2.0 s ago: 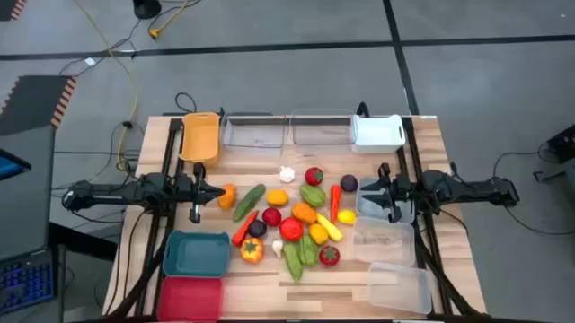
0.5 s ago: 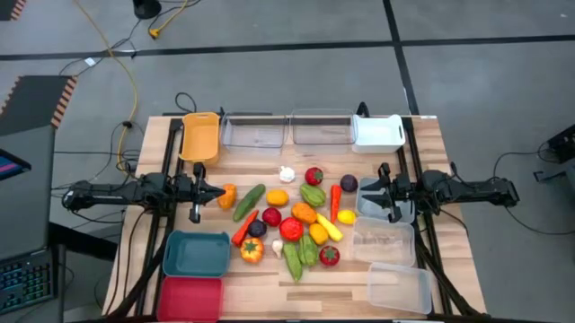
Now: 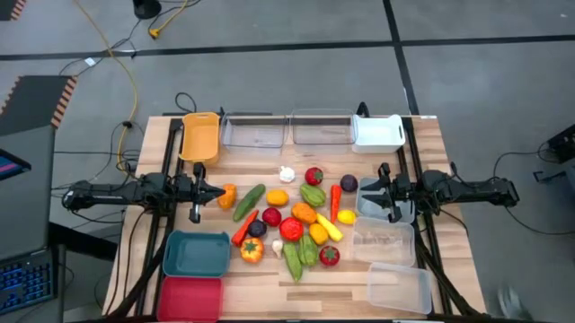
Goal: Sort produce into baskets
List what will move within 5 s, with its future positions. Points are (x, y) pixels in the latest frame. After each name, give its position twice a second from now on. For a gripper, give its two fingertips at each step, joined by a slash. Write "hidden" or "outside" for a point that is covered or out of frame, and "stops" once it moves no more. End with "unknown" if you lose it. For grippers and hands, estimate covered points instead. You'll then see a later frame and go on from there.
robot's left gripper: (226, 193)/(226, 193) (226, 193)/(226, 193) (226, 185)/(226, 187) (224, 175)/(226, 186) (223, 171)/(226, 185) (216, 159)/(220, 173) (216, 155)/(224, 169) (221, 153)/(229, 167) (221, 152)/(229, 170) (222, 155)/(231, 176) (220, 155)/(231, 174)

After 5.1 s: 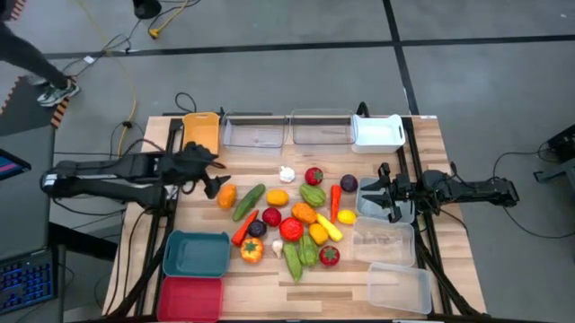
orange bell pepper: (226, 196) (226, 196) (226, 196) (226, 196) (226, 196) (226, 196) (241, 185) (255, 173) (254, 153) (232, 132) (212, 121)
robot's left gripper: (219, 158)/(231, 176) (221, 170)/(233, 188) (223, 179)/(233, 196) (219, 184)/(233, 200) (218, 190)/(230, 206) (220, 191)/(229, 202) (231, 188)/(239, 199) (253, 170)/(259, 184) (249, 149)/(257, 162) (223, 131)/(233, 142) (194, 120)/(208, 129)

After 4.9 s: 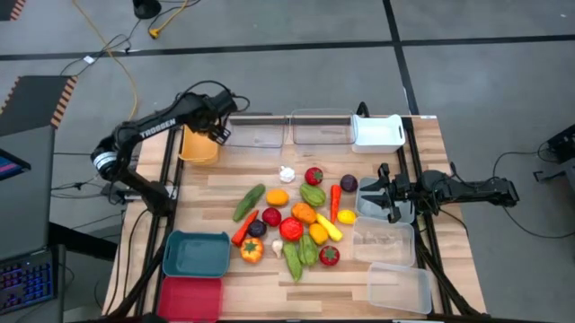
orange bell pepper: (213, 120) (207, 122) (202, 125) (200, 128) stops
robot's left gripper: (197, 121)/(210, 130) (193, 121)/(207, 129) (192, 121)/(207, 129) (191, 120)/(209, 129) (193, 111)/(211, 120) (195, 110)/(213, 119) (200, 112)/(218, 123) (217, 117)/(232, 129) (248, 130)/(260, 147) (261, 157)/(269, 176) (266, 179)/(272, 199)
robot's right gripper: (361, 196)/(360, 189) (361, 196)/(360, 189) (361, 196)/(360, 189) (362, 195)/(360, 188) (369, 193)/(365, 177) (369, 194)/(365, 175) (369, 195)/(365, 175) (373, 193)/(366, 173) (367, 184)/(363, 163) (337, 188)/(336, 166) (314, 189)/(317, 168)

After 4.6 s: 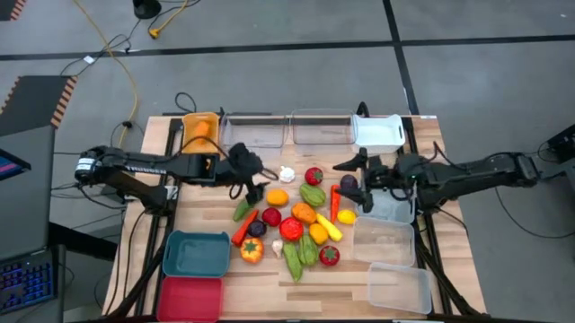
green chayote: (313, 195) (313, 195) (313, 195) (313, 195) (310, 194) (315, 186) (331, 165) (356, 134) (376, 118) (377, 125) (379, 135)
robot's left gripper: (263, 163)/(270, 183) (266, 181)/(272, 202) stops
robot's right gripper: (333, 189)/(332, 168) (311, 188)/(316, 168) (308, 192)/(316, 175) (310, 200)/(318, 184) (310, 201)/(318, 187) (311, 198)/(318, 185) (331, 173)/(341, 161) (359, 138)/(373, 130) (374, 125)/(390, 120) (375, 128)/(391, 124) (373, 130)/(392, 124)

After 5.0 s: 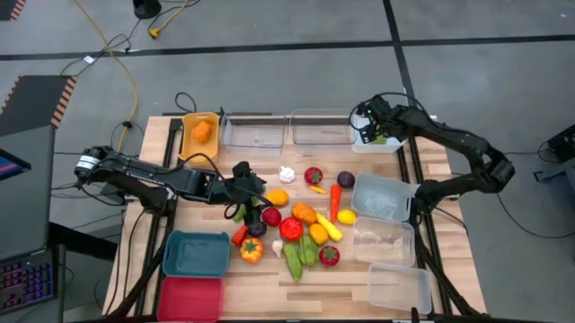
robot's left gripper: (267, 183)/(271, 204) (273, 181)/(278, 202) (288, 183)/(289, 205) (286, 189)/(287, 212) (284, 188)/(286, 210) (285, 189)/(286, 212) (290, 190)/(293, 216) (292, 196)/(294, 221) (292, 203)/(293, 227) (293, 216)/(293, 239) (291, 218)/(291, 241)
robot's right gripper: (373, 130)/(392, 124) (373, 129)/(392, 123) (367, 130)/(386, 122) (353, 146)/(369, 133) (340, 158)/(353, 142) stops

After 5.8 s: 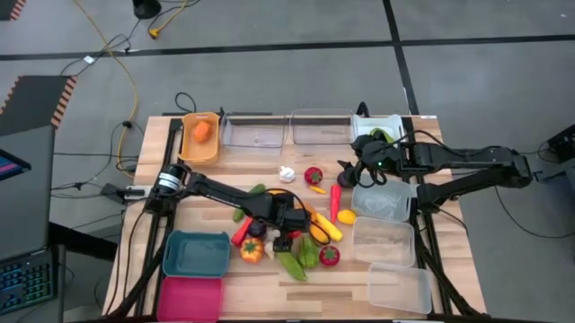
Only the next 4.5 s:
large red tomato: (288, 227) (279, 185) (270, 144) (263, 123) (262, 118) (265, 124) (268, 132) (269, 140) stops
robot's left gripper: (291, 216)/(290, 236) (290, 181)/(290, 203) (266, 131)/(271, 151) (256, 114)/(265, 131) (255, 110)/(265, 128) (254, 110)/(265, 128) (253, 107)/(264, 126) (251, 109)/(262, 128) (237, 115)/(249, 134) (232, 139)/(244, 157)
robot's right gripper: (337, 161)/(350, 145) (337, 161)/(350, 145) (337, 161)/(350, 145) (337, 161)/(350, 145) (337, 161)/(350, 145) (337, 161)/(350, 145) (337, 161)/(350, 145) (337, 161)/(350, 145) (325, 162)/(336, 145) (313, 170)/(324, 155)

